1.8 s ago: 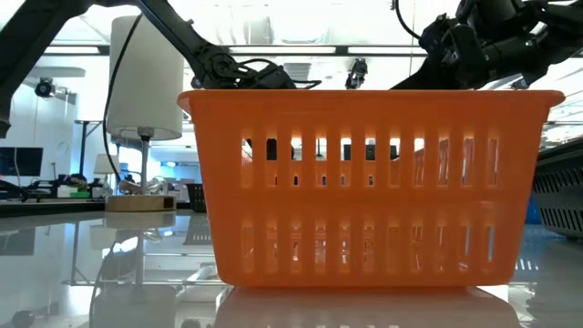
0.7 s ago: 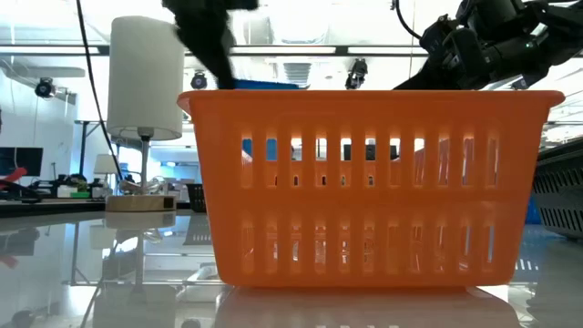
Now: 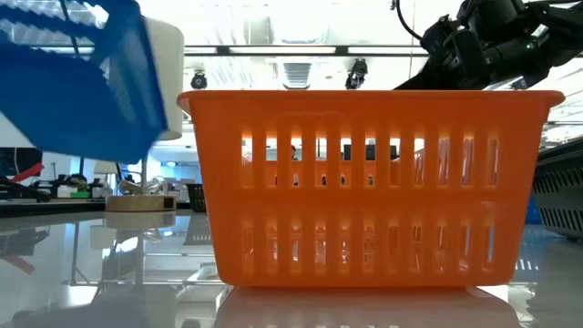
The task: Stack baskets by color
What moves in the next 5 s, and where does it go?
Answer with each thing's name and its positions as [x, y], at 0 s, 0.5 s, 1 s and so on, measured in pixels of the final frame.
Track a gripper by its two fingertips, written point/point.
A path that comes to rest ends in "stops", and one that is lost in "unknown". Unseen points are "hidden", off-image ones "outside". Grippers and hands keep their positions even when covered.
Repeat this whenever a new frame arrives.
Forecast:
blue plastic basket: [66, 77] [0, 55] [0, 87] [0, 128] hidden [0, 114] hidden hidden hidden [0, 184] [0, 184]

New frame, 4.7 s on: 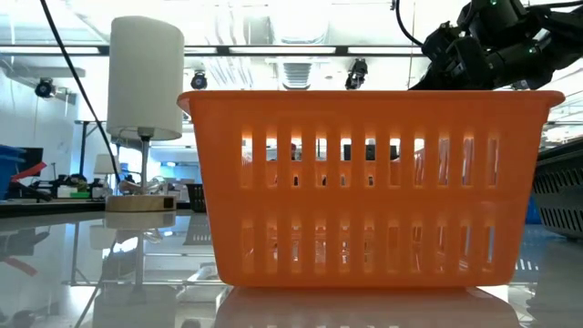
robot's left gripper: outside outside [134, 26]/[134, 26] [252, 76]/[252, 76] [222, 82]/[222, 82] [198, 97]/[198, 97] [192, 82]/[192, 82] [189, 74]/[189, 74] [189, 75]/[189, 75] [189, 81]/[189, 81] [189, 84]/[189, 84]
robot's right gripper: [388, 104]/[388, 104] [388, 104]/[388, 104] [388, 103]/[388, 103] [388, 104]/[388, 104] [384, 100]/[384, 103] [378, 81]/[378, 87] [372, 70]/[374, 78] [363, 93]/[367, 98] [417, 114]/[430, 116] [465, 142]/[482, 142] [467, 183]/[486, 182]

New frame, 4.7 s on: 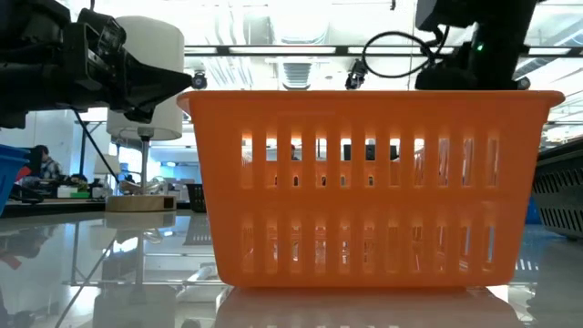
blue plastic basket: [504, 197] [504, 197] [421, 194] [324, 191] [248, 188] [232, 194] stops
robot's left gripper: [189, 82]/[189, 82] [189, 84]/[189, 84] [189, 85]/[189, 85] [189, 90]/[189, 90] [190, 98]/[190, 98] [194, 105]/[194, 105] [197, 101]/[197, 101] [221, 102]/[221, 101] [238, 119]/[242, 114] [225, 145]/[234, 136] [217, 172]/[226, 167]
robot's right gripper: [453, 155]/[471, 157] [465, 192]/[475, 192] [416, 187]/[416, 187] [313, 197]/[313, 197] [267, 180]/[265, 178] [265, 138]/[261, 137] [305, 125]/[305, 125] [353, 109]/[353, 109] [356, 109]/[356, 109] [359, 115]/[359, 115] [358, 113]/[358, 113]

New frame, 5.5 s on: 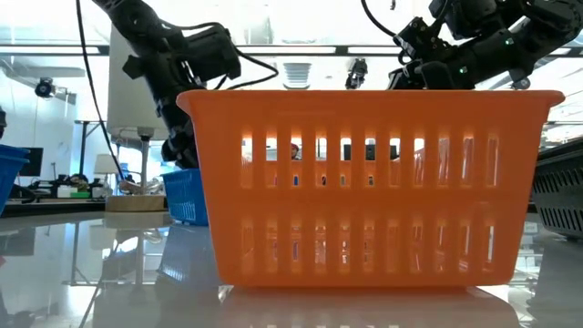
blue plastic basket: [232, 196] [223, 182] [187, 75] [127, 71] [66, 67] [16, 69] [3, 97] [0, 107] [0, 113] [0, 125] [0, 139]
robot's left gripper: [215, 189]/[220, 188] [213, 174]/[213, 173] [180, 92]/[180, 92] [77, 52]/[77, 52] outside outside outside outside outside outside outside
robot's right gripper: [358, 113]/[358, 113] [359, 115]/[359, 115] [363, 127]/[363, 127] [364, 128]/[364, 128] [363, 125]/[363, 125] [360, 116]/[360, 116] stops

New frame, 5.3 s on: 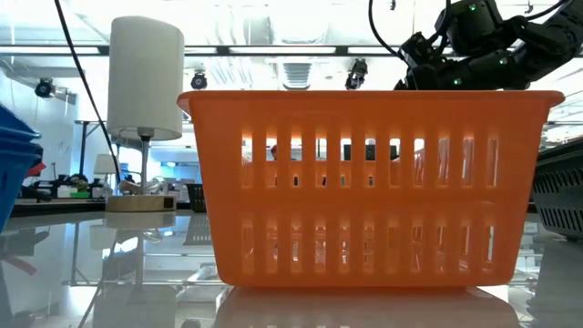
blue plastic basket: [0, 148] [0, 150] [0, 152] [0, 136] [0, 129] [0, 165] stops
robot's left gripper: outside outside outside outside outside outside [15, 132]/[15, 131] [5, 164]/[4, 163] [64, 79]/[63, 77] [219, 75]/[218, 74] [217, 98]/[217, 98]
robot's right gripper: [359, 115]/[359, 115] [359, 115]/[359, 115] [359, 115]/[359, 115] [359, 115]/[359, 115] [359, 115]/[359, 115] [359, 115]/[359, 115] [359, 114]/[359, 114] [359, 115]/[359, 115] [360, 116]/[360, 116] [364, 119]/[363, 123] [346, 105]/[344, 120]

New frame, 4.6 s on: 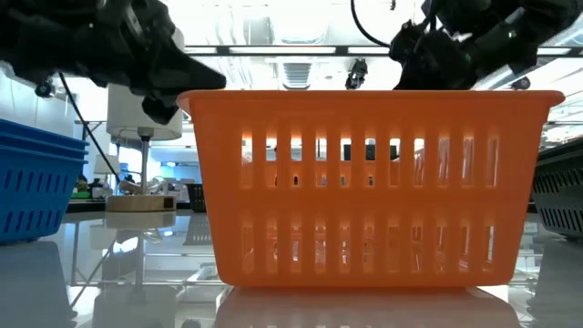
orange plastic basket: [369, 186] [369, 186] [368, 183] [369, 177] [377, 180] [384, 184] [395, 172] [409, 145] [421, 150] [432, 155] [437, 171]
robot's left gripper: [222, 81]/[222, 80] [216, 100]/[216, 100] [217, 111]/[217, 111] stops
robot's right gripper: [367, 118]/[365, 125] [337, 101]/[335, 121] [344, 171]/[338, 185] [324, 136]/[318, 162] [355, 152]/[343, 185] [367, 177]/[366, 179] [393, 134]/[393, 134] [413, 113]/[413, 113] [434, 130]/[434, 130] [428, 131]/[428, 131] [423, 134]/[421, 134]

